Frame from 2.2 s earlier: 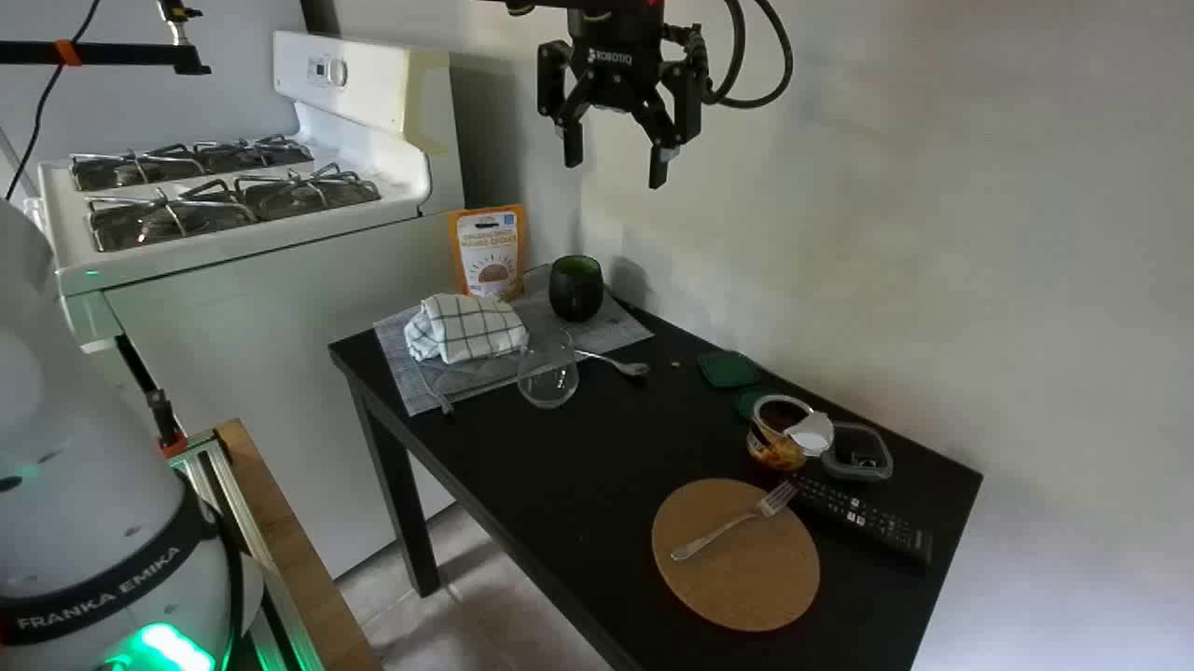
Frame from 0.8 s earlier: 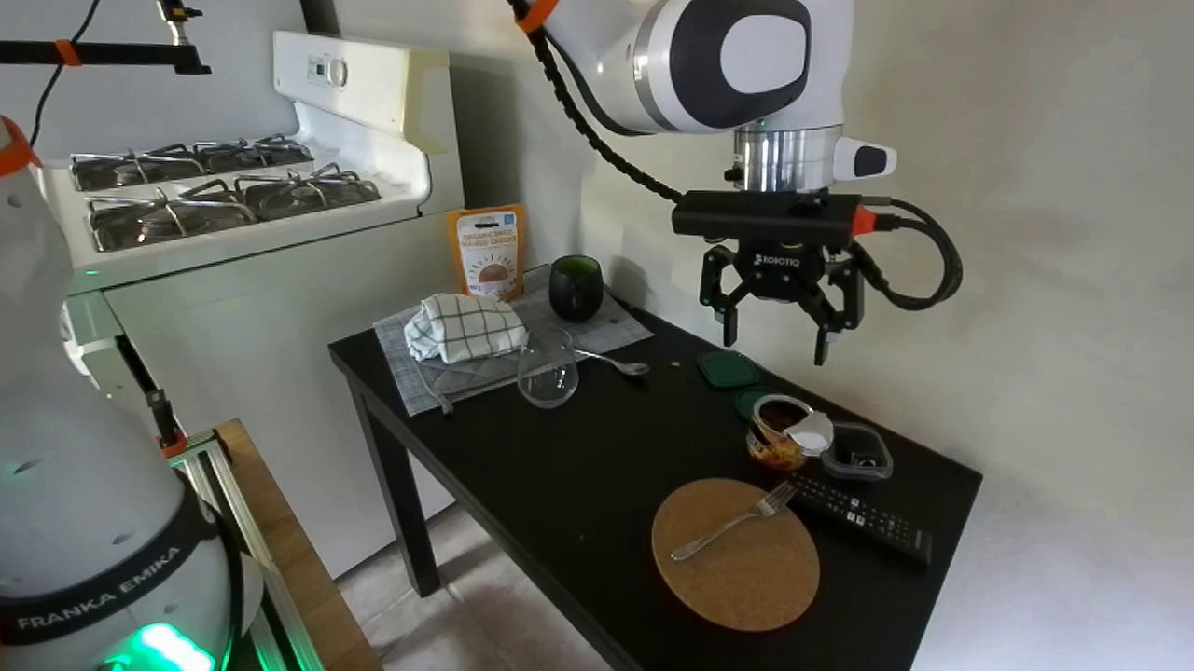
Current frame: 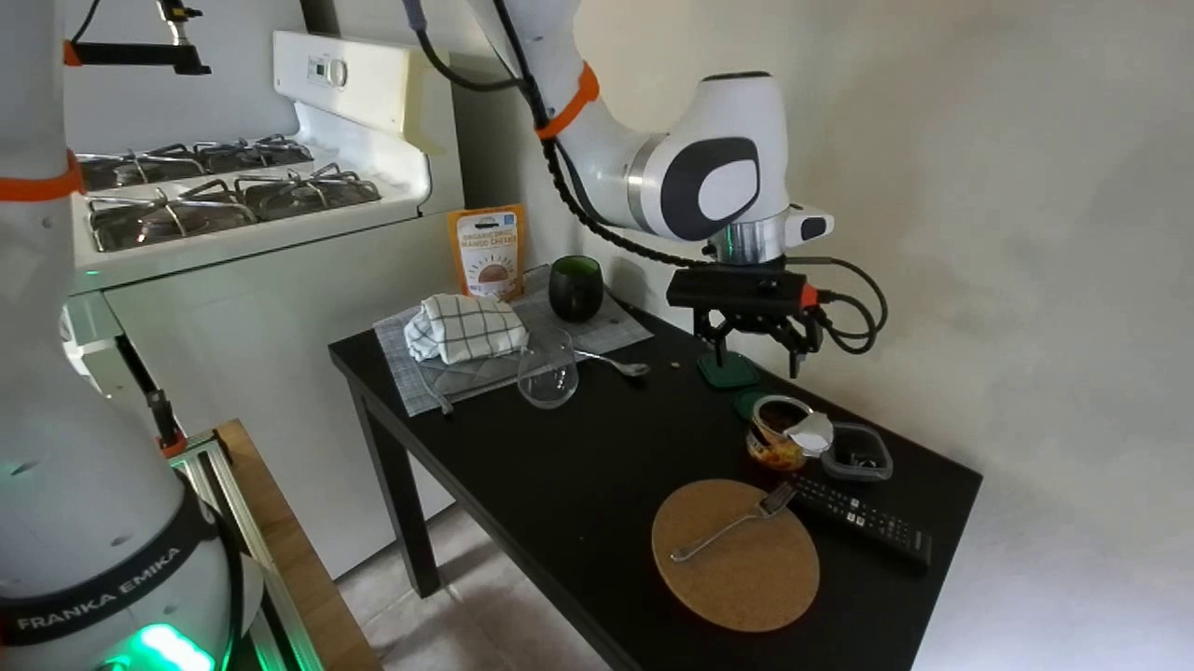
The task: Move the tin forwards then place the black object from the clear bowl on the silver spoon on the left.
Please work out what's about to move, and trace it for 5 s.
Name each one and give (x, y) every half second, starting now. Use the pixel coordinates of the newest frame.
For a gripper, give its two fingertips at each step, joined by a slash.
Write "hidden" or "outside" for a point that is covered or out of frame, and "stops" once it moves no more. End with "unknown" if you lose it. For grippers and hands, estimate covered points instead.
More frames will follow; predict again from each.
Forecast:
orange tin with peeled foil lid: (784, 432) (783, 431) (779, 421) (771, 412) (747, 403) (700, 402) (641, 406) (594, 413) (574, 431) (580, 439) (585, 448)
gripper: (793, 372)/(726, 363) (778, 399)/(728, 391) (769, 397)/(754, 395) (756, 395)/(746, 393) (733, 380)/(723, 379) (685, 377)/(675, 375) (610, 381)/(601, 378) (575, 378)/(566, 375) (552, 406)/(543, 402) (551, 416)/(542, 411) (574, 411)/(567, 406)

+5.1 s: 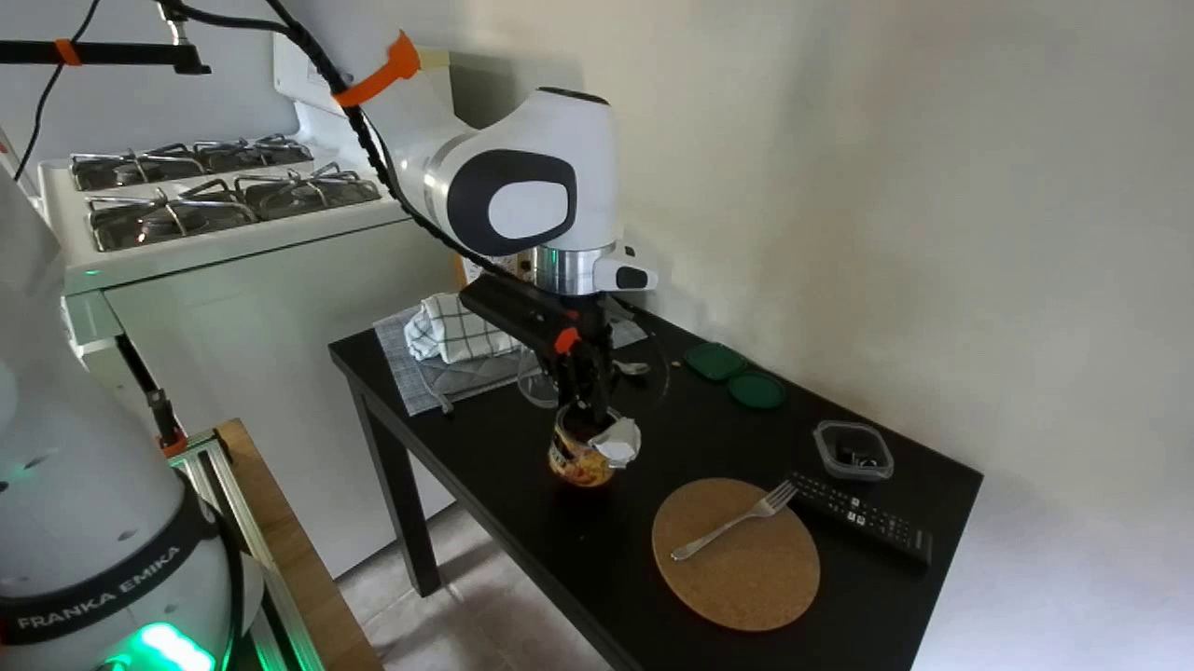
orange tin with peeled foil lid: (586, 449) (584, 481) stops
gripper: (576, 414)/(568, 409) (577, 445)/(560, 432) (635, 445)/(588, 418) (799, 397)/(714, 388) (819, 403)/(736, 397) (858, 405)/(773, 397) (950, 424)/(859, 415) (909, 418)/(832, 408) (909, 448)/(833, 434) (915, 441)/(846, 430) (886, 453)/(835, 443)

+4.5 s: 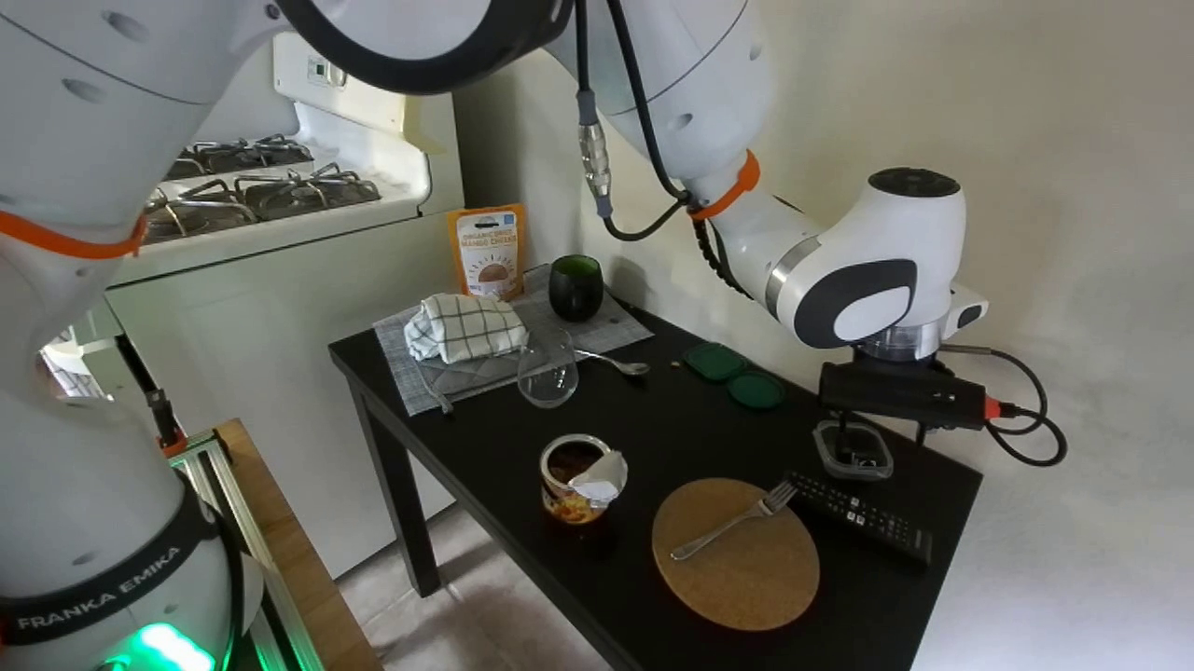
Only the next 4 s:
small black object: (858, 449) (860, 435) (861, 421) (839, 394) (736, 321) (704, 311) (657, 333) (632, 349) (632, 356)
gripper: (917, 441)/(846, 429) (889, 452)/(834, 442) (877, 450)/(847, 444) (864, 388)/(835, 387) (739, 309)/(716, 313) (715, 304)/(693, 309) (653, 319)/(634, 322) (644, 342)/(625, 343) (645, 349)/(626, 348)

